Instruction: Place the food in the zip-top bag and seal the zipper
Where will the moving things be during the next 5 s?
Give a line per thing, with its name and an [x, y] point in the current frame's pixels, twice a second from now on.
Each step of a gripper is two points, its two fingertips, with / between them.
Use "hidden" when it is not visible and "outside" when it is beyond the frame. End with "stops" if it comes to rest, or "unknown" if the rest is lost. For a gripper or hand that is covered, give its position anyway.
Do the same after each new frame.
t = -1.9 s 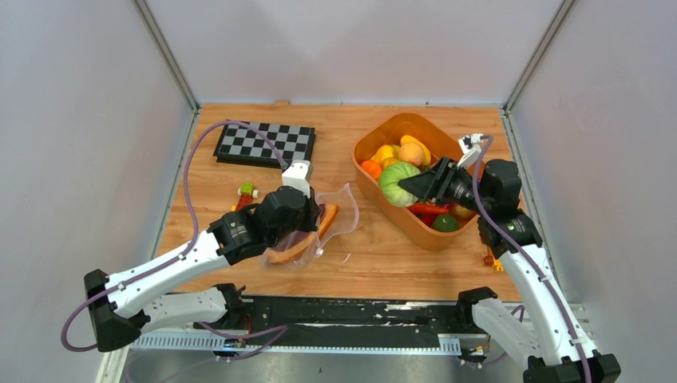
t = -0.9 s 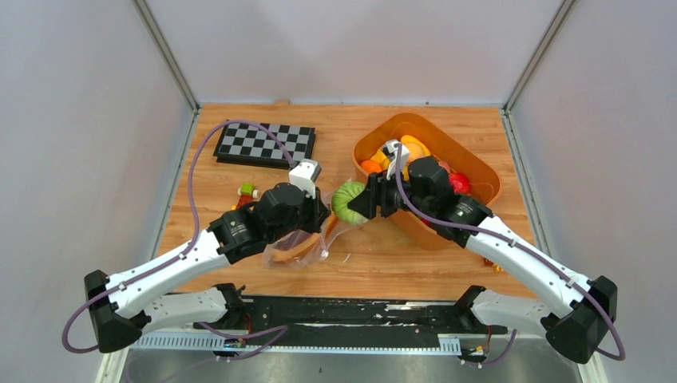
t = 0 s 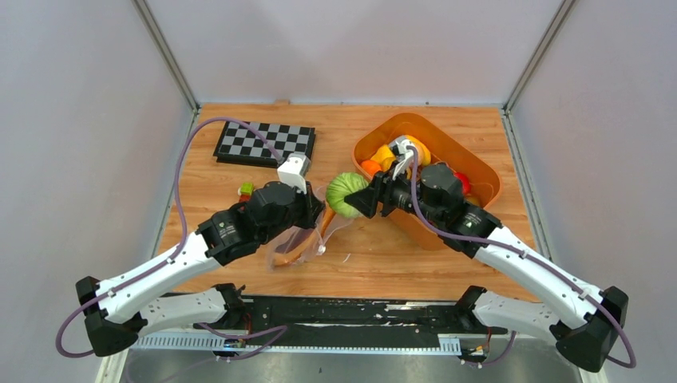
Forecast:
clear zip-top bag: [307, 229] [306, 227] [309, 231] [311, 232] [312, 227] [313, 220] [315, 220] [314, 221] [299, 210] [310, 209] [326, 204]
green cabbage: [347, 195] [344, 202] [340, 205] [336, 208] [327, 212] [312, 221] [296, 237] [295, 237] [287, 219] hidden [320, 213]
robot's left gripper: [324, 204]/[324, 204] [323, 207]/[323, 207] [327, 204]/[327, 204] [326, 202]/[326, 202] [323, 200]/[323, 200] [314, 194]/[314, 194] [314, 195]/[314, 195] [313, 195]/[313, 195] [282, 182]/[282, 182] [298, 201]/[298, 201] [315, 196]/[315, 196]
robot's right gripper: [346, 198]/[358, 190] [342, 205]/[354, 198] [348, 213]/[362, 204] [334, 212]/[353, 201] [322, 217]/[344, 201] [320, 205]/[339, 188] [352, 197]/[374, 188] [344, 208]/[345, 208] [298, 204]/[299, 204] [333, 210]/[334, 210] [340, 196]/[341, 196]

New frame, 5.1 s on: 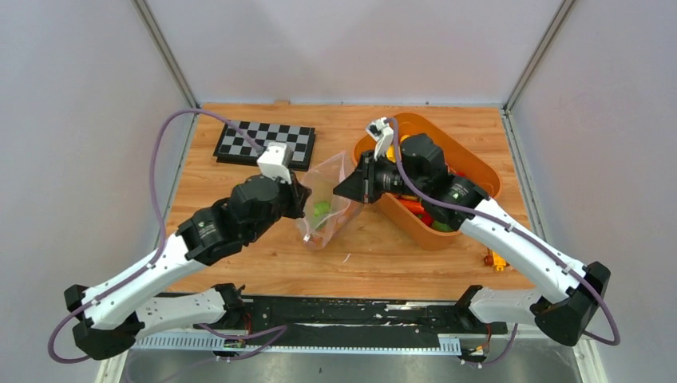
clear zip-top bag: [328, 202] [283, 208] [292, 227] [296, 228] [299, 230] stops
green cabbage: [320, 213] [260, 227] [265, 244] [267, 243] stops
large yellow-orange peach: hidden [410, 154] [410, 154] hidden hidden [410, 154] [410, 154] [411, 155] [411, 155] [412, 144] [362, 193]
robot's left gripper: [310, 190]/[310, 190] [257, 176]/[257, 176] [290, 203]/[290, 203] [305, 199]/[305, 199] [308, 199]/[308, 199] [311, 201]/[311, 201] stops
robot's right gripper: [334, 190]/[335, 190] [290, 186]/[290, 185] [320, 205]/[320, 205] [336, 198]/[342, 197] [385, 164]/[417, 160] [407, 155]/[437, 161] [406, 144]/[431, 151] [399, 156]/[419, 162] [402, 148]/[423, 154] [406, 136]/[424, 141] [360, 188]/[372, 185]

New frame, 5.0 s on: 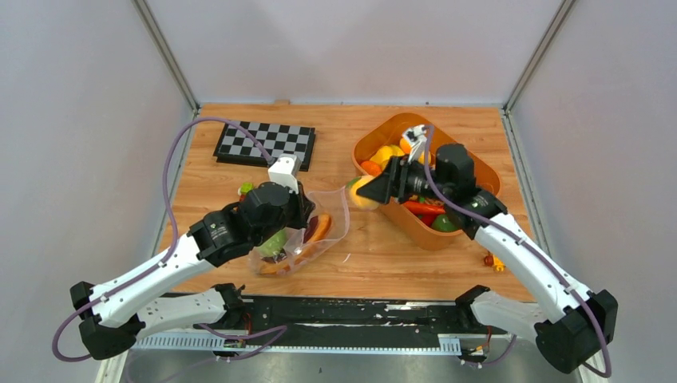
large yellow-orange peach: [363, 193] [344, 203] [315, 240] stops
yellow lemon: hidden hidden [396, 169] [396, 169] [396, 169] [397, 170] [401, 173] [405, 176] [402, 179] [373, 195] [339, 210]
robot's right gripper: [359, 189]/[371, 186] [328, 211]/[342, 203] [322, 210]/[341, 196] [350, 185]/[378, 174] [401, 170]/[429, 174] [386, 164]/[411, 164] [388, 172]/[406, 170] [395, 180]/[413, 179] [396, 171]/[413, 172] [371, 192]/[381, 187] [333, 217]/[342, 204]

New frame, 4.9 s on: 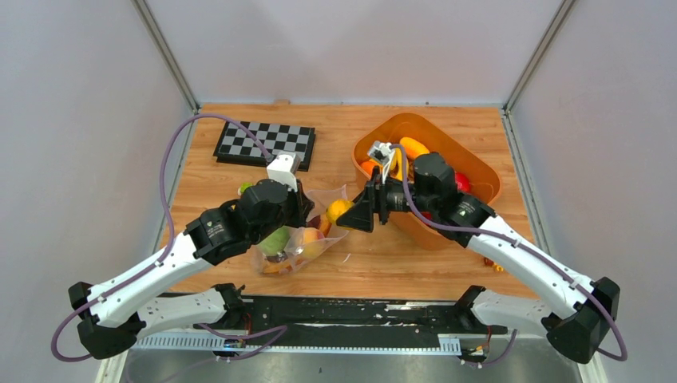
yellow lemon: [342, 212] [330, 204] [321, 210] [305, 221] [303, 225] stops
red apple: [455, 185] [455, 185] [455, 185] [455, 185] hidden hidden [452, 187] [450, 187] [441, 186] [424, 186] [405, 190]
robot's right gripper: [338, 219]/[345, 207] [325, 214]/[339, 201] [317, 218]/[336, 199] [328, 208]/[351, 189] [389, 173]/[422, 169] [430, 182]/[465, 185] [442, 182]/[474, 185] [441, 187]/[472, 189] [433, 184]/[457, 185] [410, 190]/[430, 192] [401, 188]/[417, 186]

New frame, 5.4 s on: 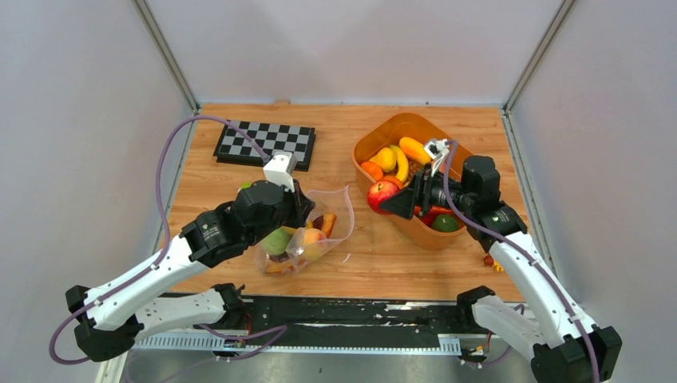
clear zip-top bag: [304, 231] [304, 231] [303, 231] [303, 231] [306, 232] [306, 231] [294, 220] [283, 210] [289, 220] [295, 231] [300, 237]
green cabbage: [276, 239] [276, 239] [277, 239] [277, 239] [277, 239] [277, 239] [275, 222] [272, 209] [269, 227] [266, 245] [269, 249]
large yellow-orange peach: [313, 242] [313, 242] [312, 241] [311, 242] [310, 243] [309, 244] [295, 238] [281, 234] [289, 240] [296, 246] [301, 251]
yellow lemon: [296, 225] [296, 225] [300, 223] [300, 223] [300, 223] hidden hidden hidden hidden [280, 231] hidden
red apple: [384, 197] [338, 206] [332, 202] [327, 208] [326, 222] [327, 221] [308, 212] [290, 204] [296, 210] [303, 216] [313, 223]
robot's left gripper: [314, 203]/[314, 203] [314, 203]/[314, 203] [310, 203]/[310, 203] [310, 202]/[310, 202] [310, 202]/[310, 202] [310, 202]/[310, 202] [282, 189]/[282, 189] [256, 186]/[256, 186] [294, 204]/[294, 204] [300, 202]/[300, 202] [304, 202]/[304, 202]
robot's right gripper: [380, 204]/[390, 196] [336, 219]/[347, 201] [328, 215]/[345, 196] [322, 215]/[342, 192] [322, 208]/[346, 184] [346, 220]/[356, 214] [314, 200]/[315, 199] [303, 192]/[304, 192] [332, 204]/[333, 204] [335, 205]/[351, 198] [384, 180]/[417, 175]

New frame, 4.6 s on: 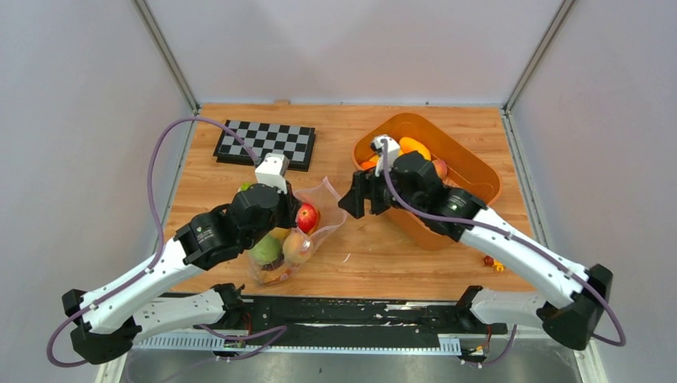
clear zip-top bag: [296, 233] [302, 238] [307, 242] [303, 237] stops
red apple: [305, 217] [315, 224] [326, 231] [318, 224] stops
small pink peach: [436, 170] hidden hidden hidden hidden hidden hidden hidden hidden hidden [356, 194]
robot's left gripper: [300, 202]/[300, 202] [308, 204]/[308, 204] [321, 216]/[321, 216] [313, 208]/[313, 208] stops
robot's right gripper: [340, 203]/[359, 194] [393, 181]/[427, 177] [402, 190]/[435, 189] [401, 193]/[433, 193] [394, 204]/[424, 204] [409, 178]/[439, 179] [422, 171]/[449, 176] [427, 178]/[449, 186] [428, 177]/[444, 183] [414, 159]/[430, 164] [346, 207]/[356, 201]

